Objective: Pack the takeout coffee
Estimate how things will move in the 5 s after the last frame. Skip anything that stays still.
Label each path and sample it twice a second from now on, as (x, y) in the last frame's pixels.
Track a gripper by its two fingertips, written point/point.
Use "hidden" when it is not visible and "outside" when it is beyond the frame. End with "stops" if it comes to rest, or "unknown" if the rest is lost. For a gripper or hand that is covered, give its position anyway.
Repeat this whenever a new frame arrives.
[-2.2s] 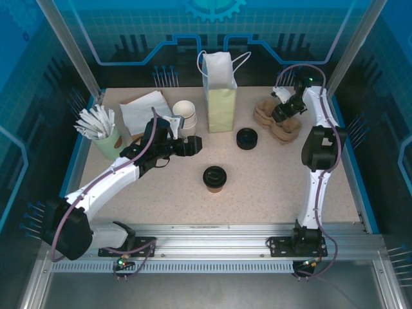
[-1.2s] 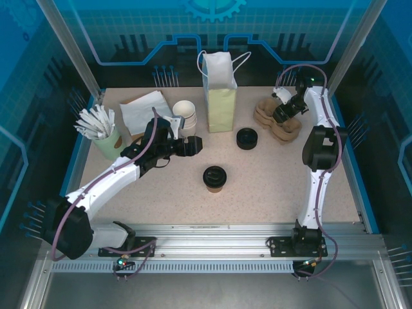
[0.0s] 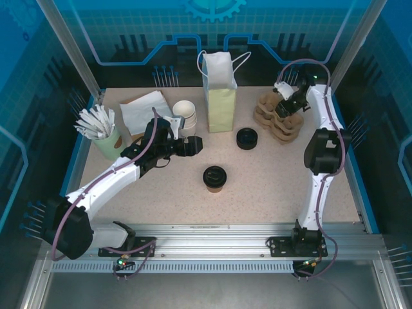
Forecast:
brown pulp cup carrier: (281, 113) (277, 118) (273, 123) (268, 127) (270, 127) (279, 124) (271, 130) (253, 154) (241, 176) (228, 182) (225, 182)
brown pulp cup carrier: (279, 115) (275, 120) (271, 124) (267, 129) (267, 129) (262, 135) (257, 139) stops
coffee cup with black lid: (214, 179) (214, 179) (214, 179) (214, 179) (214, 179) (214, 179) (214, 179) (214, 179) (211, 180) (201, 186) (195, 189)
robot's left gripper: (183, 141)/(201, 142) (194, 140)/(210, 142) (241, 140)/(254, 144) (251, 143)/(260, 146) (251, 142)/(259, 143) (256, 138)/(265, 138) (240, 137)/(252, 140) (185, 143)/(200, 144) (178, 147)/(194, 148) (175, 148)/(191, 148) (174, 147)/(190, 148)
robot's right gripper: (277, 114)/(282, 111) (275, 115)/(281, 114) (266, 132)/(271, 132) (266, 129)/(271, 129) (269, 127)/(273, 128) (278, 125)/(283, 126) (276, 123)/(282, 122) (250, 158)/(255, 156) (237, 179)/(242, 176) (219, 184)/(224, 181) (223, 183)/(233, 177)

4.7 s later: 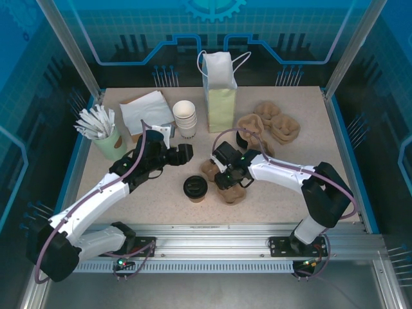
brown pulp cup carrier: (255, 140) (255, 140) (255, 140) (255, 140) (256, 139) (263, 130) (284, 109) (284, 113) (287, 113) (285, 114) (282, 115)
robot's left gripper: (174, 148)/(190, 148) (175, 147)/(191, 148) (179, 148)/(195, 148) (181, 148)/(196, 149) (181, 148)/(196, 149) (181, 148)/(196, 149) (184, 146)/(199, 147) stops
robot's right gripper: (220, 183)/(226, 180) (226, 179)/(238, 172) (262, 147)/(275, 142) (263, 145)/(272, 142) (265, 145)/(269, 144) (272, 138)/(275, 137) (294, 118)/(297, 117) (294, 112)/(297, 111) (285, 112)/(292, 111) (286, 113)/(294, 112) (270, 105)/(281, 103)

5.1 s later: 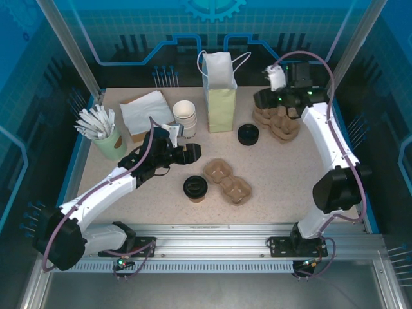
printed paper bag with handles: (220, 93) (220, 93) (220, 93) (219, 92) (222, 81) (233, 99) (245, 125) (256, 151) (254, 148) (259, 146) (259, 146)
robot's right gripper: (257, 98)/(269, 94) (225, 78)/(238, 75) (228, 72)/(235, 71) (230, 73)/(232, 73) (234, 62)/(234, 62) (268, 81)/(269, 81) (278, 131)/(279, 131) (272, 131)/(272, 131) (268, 124)/(268, 124) (270, 124)/(273, 123) (282, 122)/(297, 119)

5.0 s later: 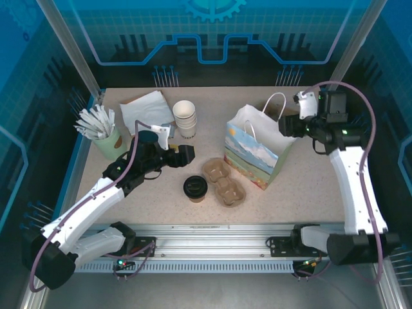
brown pulp cup carrier: (224, 182) (224, 182) (224, 182) (224, 182) (223, 182) (223, 181) (225, 180) (237, 139) (250, 98) (270, 86) (274, 100)
robot's left gripper: (177, 148)/(193, 149) (166, 157)/(184, 156) (157, 156)/(174, 154) (159, 158)/(175, 156) (159, 158)/(176, 156) (160, 158)/(177, 156) (161, 159)/(177, 157) (158, 152)/(173, 149) (172, 129)/(187, 126) (219, 110)/(232, 114) (233, 112)/(240, 116)
robot's right gripper: (282, 122)/(297, 119) (228, 162)/(239, 147) (218, 184)/(229, 176) (219, 186)/(229, 180) (219, 186)/(229, 181) (218, 184)/(227, 179) (221, 182)/(227, 179) (207, 153)/(212, 150) (226, 102)/(231, 99) (275, 88)/(281, 87) (272, 105)/(278, 103)

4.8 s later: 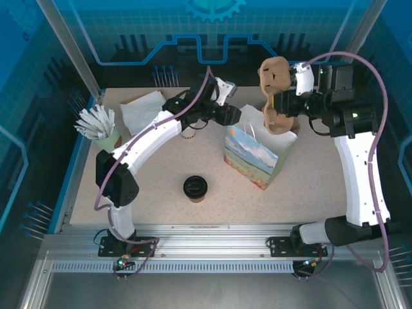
brown pulp cup carrier: (276, 95) (270, 108) (266, 112) (266, 115) (265, 124) (264, 130) (263, 133) (261, 137) (260, 140) (260, 143) (259, 145)
printed paper bag with handles: (259, 146) (259, 146) (259, 148) (258, 151) (257, 152) stops
robot's left gripper: (230, 112)/(240, 116) (236, 114)/(239, 116) (238, 117)/(238, 117) (236, 117)/(236, 117) (237, 117)/(237, 117) (236, 117)/(236, 117) (235, 117)/(235, 117) (234, 117)/(235, 117) (232, 116)/(235, 118) (228, 113)/(235, 117) (210, 105)/(224, 110)
robot's right gripper: (274, 99)/(280, 98) (268, 112)/(273, 110) (264, 115)/(269, 113) (265, 119)/(270, 117) (264, 126)/(268, 124) (263, 134)/(268, 132) (261, 139)/(265, 136) (260, 143)/(265, 140) (259, 146)/(263, 143) (257, 148)/(262, 145) (255, 150)/(261, 147)

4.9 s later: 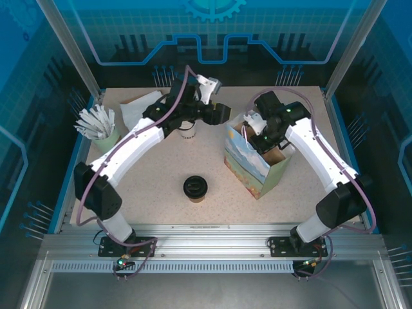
printed paper bag with handles: (257, 155) (255, 154) (252, 154) (250, 153) (250, 153) (249, 153) (250, 149) stops
robot's left gripper: (217, 106)/(230, 111) (200, 110)/(214, 114) (197, 115)/(212, 119) (194, 118)/(209, 122) (193, 120)/(208, 124) (193, 119)/(208, 123) (192, 120)/(207, 124) (190, 121)/(205, 125) (179, 126)/(195, 129) (138, 147)/(155, 140) (135, 157)/(151, 148)
robot's right gripper: (256, 150)/(261, 147) (251, 157)/(256, 153) (247, 163)/(253, 159) (240, 170)/(247, 165) (239, 172)/(248, 165) (236, 166)/(250, 156) (235, 143)/(250, 132) (236, 129)/(252, 116) (221, 124)/(240, 102) (189, 184)/(200, 160) (189, 193)/(200, 172)

